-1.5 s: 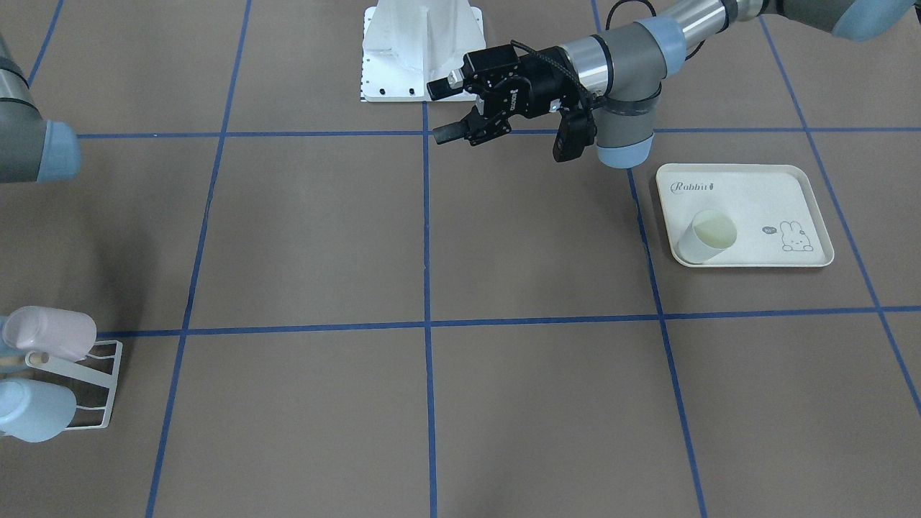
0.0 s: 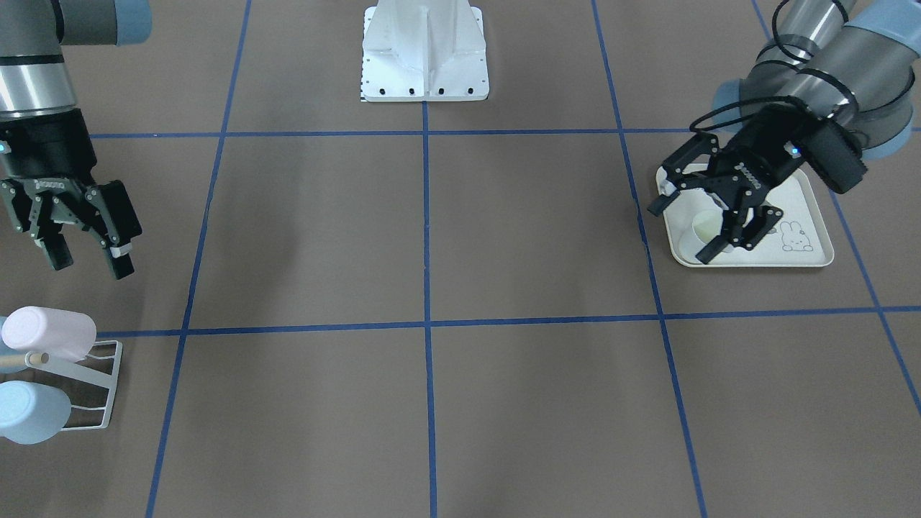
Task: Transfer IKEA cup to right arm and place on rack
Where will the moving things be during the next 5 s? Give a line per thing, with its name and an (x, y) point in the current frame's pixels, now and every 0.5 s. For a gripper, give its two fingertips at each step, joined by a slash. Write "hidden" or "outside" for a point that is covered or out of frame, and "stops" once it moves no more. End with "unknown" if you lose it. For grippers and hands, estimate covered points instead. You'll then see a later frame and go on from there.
white cup: (707, 237) (707, 237) (707, 237) (707, 237) (707, 237) (707, 237) (705, 235) (693, 218) (675, 199) (609, 162) (574, 130)
robot's left gripper: (700, 261)/(655, 218) (776, 286)/(717, 264) (777, 274)/(725, 262) (761, 260)/(716, 250) (762, 251)/(720, 242) (750, 239)/(715, 231) (732, 236)/(713, 231) (720, 229)/(718, 229) (702, 206)/(700, 206) (632, 173)/(631, 172) (583, 150)/(583, 149)
robot's right gripper: (123, 276)/(65, 268) (165, 233)/(114, 227) (170, 235)/(119, 229) (182, 235)/(131, 229) (197, 238)/(144, 232) (205, 238)/(152, 232) (208, 238)/(155, 233) (210, 239)/(157, 234) (231, 214)/(182, 213) (343, 126)/(307, 141) (420, 11)/(400, 46)

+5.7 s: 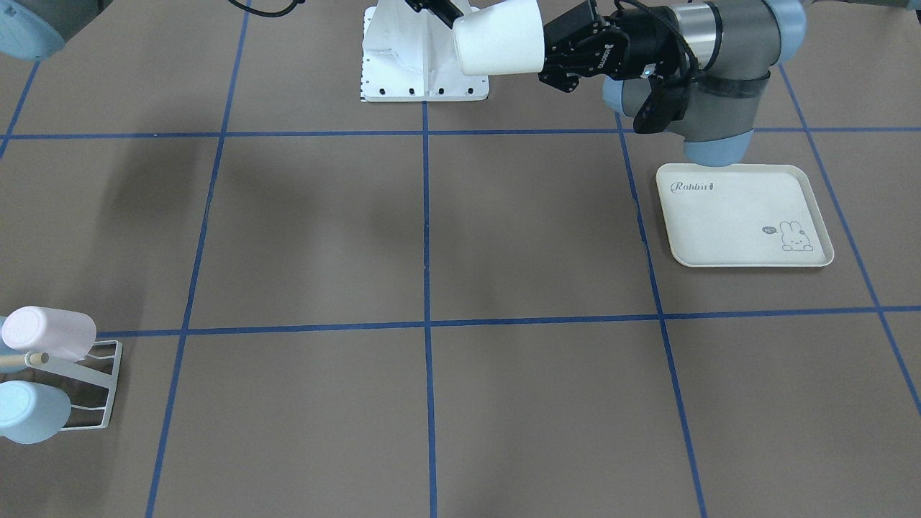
white cup: (499, 39) (494, 26) (489, 14) (488, 10) (487, 10) (475, 13) (353, 113) (230, 212) hidden hidden hidden
robot's left gripper: (502, 60)/(502, 59) (492, 38)/(493, 36) (489, 28)/(490, 26) (487, 25)/(487, 23) (487, 27)/(487, 24) (489, 47)/(496, 11) (516, 80)/(528, 26) (532, 104)/(543, 50) (533, 116)/(541, 60) (530, 120)/(536, 66) (530, 122)/(535, 69)
robot's right gripper: outside/(460, 26) outside/(466, 20) outside/(464, 23) outside/(465, 32) (472, 7)/(471, 30) (464, 8)/(464, 32) (395, 79)/(392, 101) (246, 200)/(222, 212) (36, 317)/outside outside outside

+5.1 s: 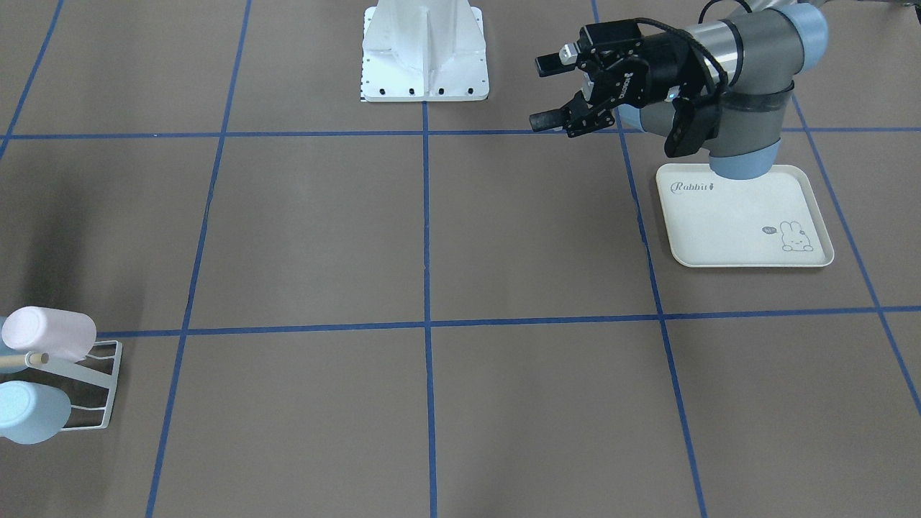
robot's left gripper: (530, 123)/(536, 70) (531, 124)/(536, 71) (527, 126)/(531, 73) (525, 133)/(528, 79) (587, 210)/(574, 157) (766, 298)/(719, 261) outside outside outside outside outside

